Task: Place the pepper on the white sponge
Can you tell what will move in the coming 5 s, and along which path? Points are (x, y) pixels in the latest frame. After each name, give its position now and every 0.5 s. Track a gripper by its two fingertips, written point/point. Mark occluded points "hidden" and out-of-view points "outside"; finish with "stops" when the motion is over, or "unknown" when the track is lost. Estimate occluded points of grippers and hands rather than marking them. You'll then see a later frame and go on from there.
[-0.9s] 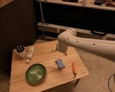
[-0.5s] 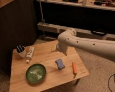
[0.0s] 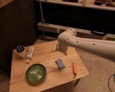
robot's right gripper: (64, 55)/(51, 52) (64, 55)/(51, 52) (64, 55)/(51, 52) (64, 55)/(51, 52) (70, 54)/(57, 52) (83, 56)/(71, 53) (87, 55)/(75, 53) (87, 55)/(75, 53) (84, 58)/(73, 56) (82, 64)/(70, 62) (81, 69)/(69, 68)

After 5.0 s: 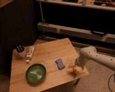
orange pepper: (74, 69) (74, 69) (75, 69) (74, 68) (72, 66) (69, 64) (65, 62) (62, 62) (61, 63) (61, 63) (60, 64)
robot's right gripper: (81, 69)/(69, 68) (80, 71)/(68, 70) (77, 72)/(70, 72) (74, 72)/(73, 72) (73, 67)/(73, 67) (69, 62)/(69, 62) (66, 65)/(65, 65) (63, 66)/(62, 66) (63, 66)/(62, 67) (62, 67)/(62, 67) (63, 66)/(59, 67)

